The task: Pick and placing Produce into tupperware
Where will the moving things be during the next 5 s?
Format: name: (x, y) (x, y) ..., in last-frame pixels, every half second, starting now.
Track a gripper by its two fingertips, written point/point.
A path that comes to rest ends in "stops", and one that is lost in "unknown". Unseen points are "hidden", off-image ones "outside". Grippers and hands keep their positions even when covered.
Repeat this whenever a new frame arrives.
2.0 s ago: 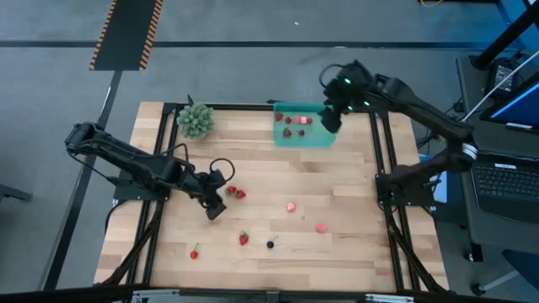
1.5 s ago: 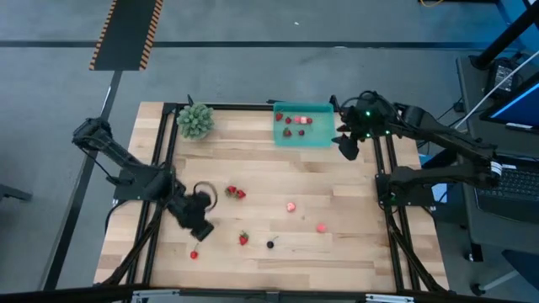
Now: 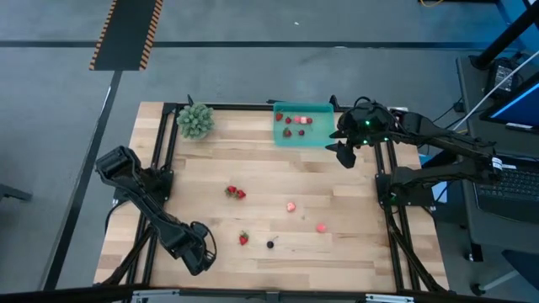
red cherry: hidden hidden hidden hidden (269, 124) (278, 90) hidden hidden hidden hidden hidden
robot's left gripper: (190, 252)/(198, 257) (192, 253)/(197, 257) (212, 249)/(217, 251) (262, 188)/(265, 192) (266, 121)/(269, 125) (280, 89)/(283, 92) (289, 109)/(292, 113) (287, 124)/(290, 127) (285, 127)/(290, 132) (281, 118)/(285, 125) (244, 129)/(247, 137)
robot's right gripper: (326, 148)/(330, 138) (326, 148)/(330, 138) (326, 148)/(330, 138) (324, 146)/(326, 134) (326, 148)/(328, 136) (330, 124)/(337, 114) (330, 101)/(339, 90) (330, 103)/(339, 93) (330, 105)/(339, 94) (331, 107)/(340, 97) (333, 112)/(342, 102)

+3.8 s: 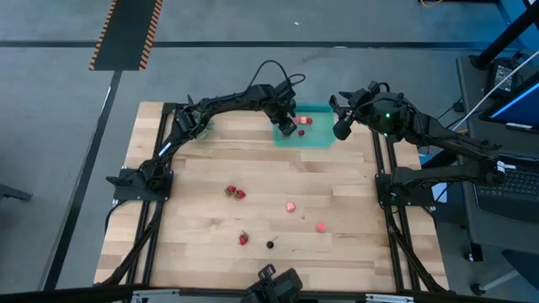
robot's left gripper: (286, 126)/(289, 130) (287, 121)/(292, 127) (256, 118)/(260, 126) (224, 150)/(228, 159) (217, 170)/(220, 178) (226, 145)/(231, 151) (233, 145)/(238, 150) (237, 130)/(243, 136) (244, 127)/(249, 133) (243, 155)/(246, 163) (244, 158)/(247, 166)
robot's right gripper: (330, 104)/(339, 93) (331, 106)/(339, 95) (331, 109)/(340, 99) (333, 113)/(341, 103) (333, 113)/(342, 103) (342, 82)/(353, 73) (346, 69)/(358, 60) (343, 70)/(355, 60) (317, 99)/(324, 90) (316, 158)/(319, 147) (325, 196)/(325, 184)

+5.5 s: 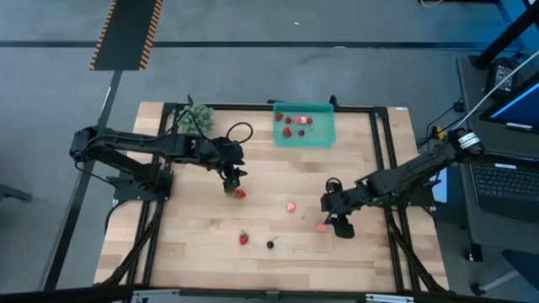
small pink fruit: (321, 228) (321, 228) (321, 228) (321, 228) hidden hidden hidden hidden (312, 146) (310, 118) hidden
robot's left gripper: (244, 165)/(247, 174) (247, 173)/(249, 181) (251, 190)/(253, 199) (253, 192)/(255, 202) (254, 192)/(255, 202) (254, 192)/(255, 202) (254, 192)/(255, 202) (254, 192)/(255, 202) (255, 187)/(256, 196) (259, 157)/(262, 165) (258, 142)/(262, 150)
robot's right gripper: (324, 224)/(322, 212) (324, 225)/(321, 213) (323, 227)/(321, 212) (326, 233)/(323, 217) (324, 236)/(321, 221) (322, 236)/(318, 221) (321, 234)/(319, 224) (313, 211)/(313, 206) (308, 146)/(310, 141) (306, 114)/(309, 110) (309, 113)/(312, 109)

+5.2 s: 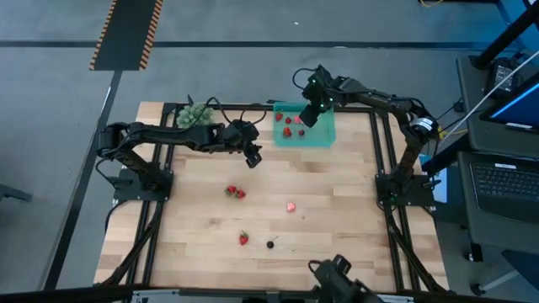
robot's left gripper: (256, 140)/(261, 147) (255, 136)/(260, 143) (255, 136)/(260, 143) (255, 136)/(260, 144) (255, 137)/(260, 144) (255, 137)/(260, 144) (255, 137)/(260, 144) (255, 136)/(260, 144) (255, 137)/(260, 144) (259, 147)/(263, 155) (261, 164)/(264, 172)
robot's right gripper: (306, 114)/(308, 111) (305, 120)/(308, 117) (312, 123)/(315, 120) (313, 125)/(316, 122) (311, 126)/(317, 120) (311, 112)/(317, 106) (307, 142)/(311, 133) (302, 189)/(301, 179) (303, 202)/(302, 192) (305, 212)/(301, 196) (303, 216)/(299, 200)

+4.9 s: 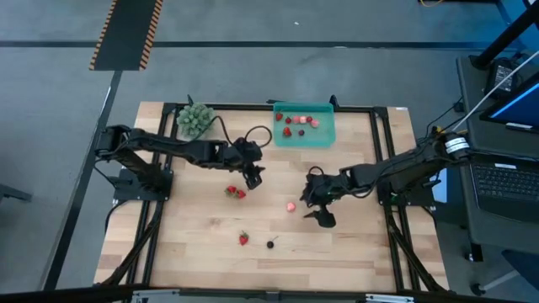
small pink fruit: (291, 207) (291, 207) (291, 207) (291, 189) (291, 161) hidden hidden (315, 130) (316, 133) hidden (317, 133)
robot's left gripper: (261, 160)/(264, 168) (261, 170)/(264, 178) (261, 169)/(265, 178) (261, 169)/(265, 178) (259, 166)/(263, 174) (258, 146)/(263, 153) (256, 140)/(261, 148) (256, 140)/(261, 148) (255, 141)/(260, 149) (256, 144)/(261, 151) (249, 173)/(253, 181)
robot's right gripper: (304, 217)/(300, 201) (295, 212)/(293, 196) (291, 214)/(289, 199) (286, 201)/(286, 197) (289, 138)/(290, 134) (302, 124)/(304, 121) (304, 131)/(306, 128) (300, 129)/(306, 123) (301, 124)/(306, 116) (308, 128)/(312, 117) (314, 147)/(317, 136)

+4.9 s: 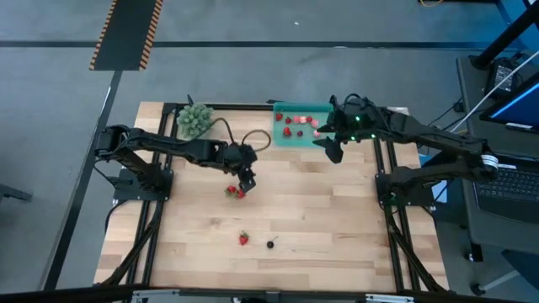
robot's left gripper: (251, 167)/(255, 175) (247, 194)/(249, 202) (243, 188)/(247, 198) (243, 183)/(248, 195) (240, 186)/(244, 198) (239, 189)/(243, 200) (240, 192)/(242, 198) (261, 175)/(263, 181) (281, 119)/(284, 124) (298, 117)/(301, 122) (289, 113)/(292, 117)
robot's right gripper: (313, 142)/(317, 132) (314, 161)/(316, 149) (314, 163)/(315, 151) (314, 163)/(315, 151) (314, 164)/(316, 152) (314, 164)/(316, 152) (315, 164)/(316, 152) (315, 164)/(316, 152) (312, 129)/(317, 116) stops

